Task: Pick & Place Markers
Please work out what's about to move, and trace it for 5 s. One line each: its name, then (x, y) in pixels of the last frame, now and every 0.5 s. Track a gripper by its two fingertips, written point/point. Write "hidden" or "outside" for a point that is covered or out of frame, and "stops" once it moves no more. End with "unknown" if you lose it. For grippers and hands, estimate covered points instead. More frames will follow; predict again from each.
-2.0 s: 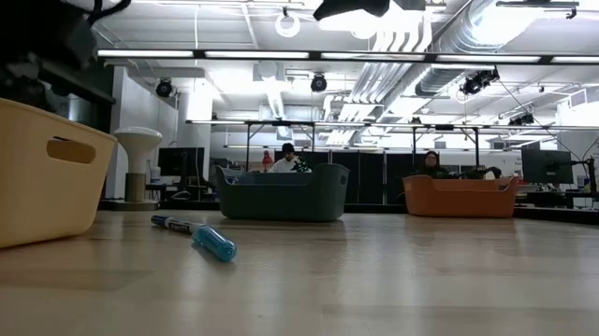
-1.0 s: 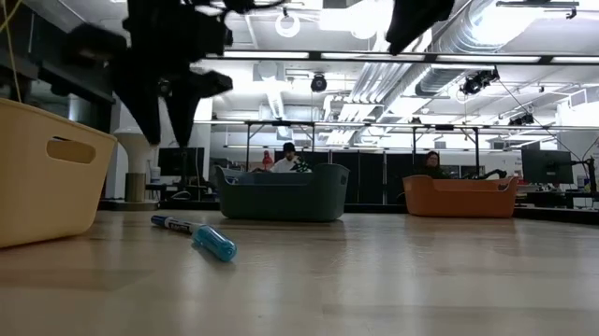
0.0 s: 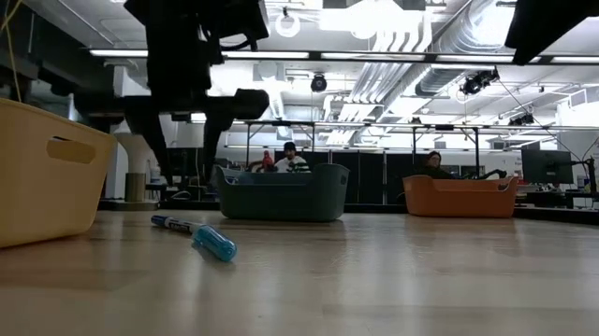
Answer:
dry-erase marker with dark blue cap: (181, 225) (181, 225) (182, 225) (186, 225) (192, 223) (207, 209) (273, 140) (367, 30) (376, 13) (331, 79) hidden
robot's left gripper: (205, 179)/(175, 182) (202, 192)/(173, 193) (187, 225)/(157, 225) (181, 238)/(170, 238) (178, 234)/(176, 234) (186, 213)/(184, 213) (250, 156)/(248, 156) (352, 46)/(351, 46) (369, 23)/(369, 23) (314, 89)/(314, 89) (274, 156)/(274, 156)
robot's right gripper: (506, 50)/(513, 64) (510, 45)/(518, 60) (509, 43)/(516, 59) (509, 43)/(516, 59) (509, 43)/(516, 59) (506, 43)/(514, 59) (487, 33)/(493, 49) outside outside outside outside

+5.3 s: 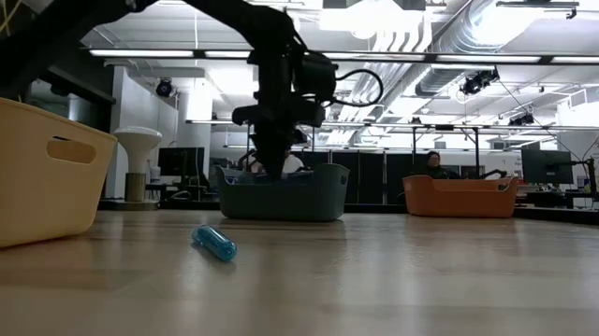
robot's left gripper: (273, 177)/(272, 177) (275, 178)/(273, 177) (264, 177)/(260, 175) (252, 156)/(249, 150) (254, 116)/(257, 109) (250, 81)/(265, 73) (226, 119)/(252, 116) (210, 177)/(242, 178) (206, 179)/(243, 183) (223, 183)/(280, 186) (176, 205)/(241, 211)
robot's right gripper: outside outside outside outside outside outside outside outside/(514, 3) outside outside outside

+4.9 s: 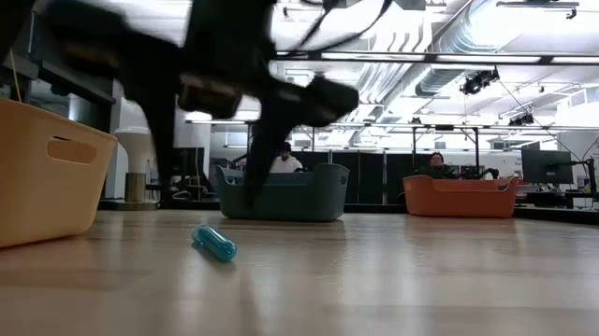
translucent light blue highlighter: (214, 243) (214, 243) (227, 243) (240, 243) (240, 204) (173, 101) (122, 55) (103, 55) (84, 60) hidden hidden
robot's left gripper: (172, 193)/(239, 200) (184, 249)/(250, 249) (208, 281)/(233, 280) (217, 299)/(223, 299) (226, 228)/(230, 228) (214, 99)/(218, 100) (75, 70)/(81, 71) (130, 61)/(133, 61) (82, 64)/(84, 64) outside outside
robot's right gripper: outside outside outside/(558, 5) outside/(564, 8) outside/(564, 8) outside/(562, 8) outside/(561, 8) outside/(560, 8) outside/(540, 4) outside/(518, 2) outside/(509, 4)

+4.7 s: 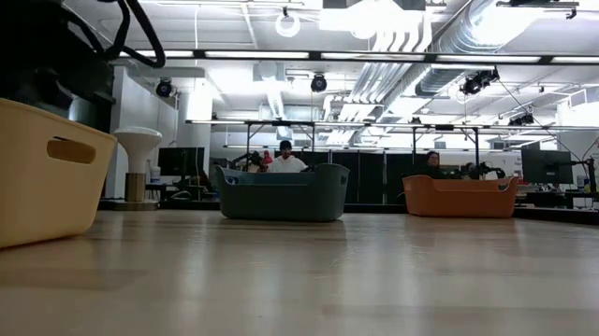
robot's left gripper: outside outside (41, 142)/(27, 139) (195, 92)/(197, 90) (199, 83)/(202, 80) (158, 103)/(160, 99) (134, 103)/(134, 98) (140, 110)/(141, 106) (137, 116)/(138, 112) (140, 134)/(141, 131) (162, 100)/(161, 99)
robot's right gripper: outside/(513, 3) outside/(511, 7) outside/(523, 15) (534, 6)/(528, 24) (527, 46)/(525, 64) (494, 39)/(497, 60) (481, 49)/(488, 68) (464, 83)/(467, 102) (462, 103)/(459, 119) (457, 121)/(455, 132) (455, 121)/(455, 132)

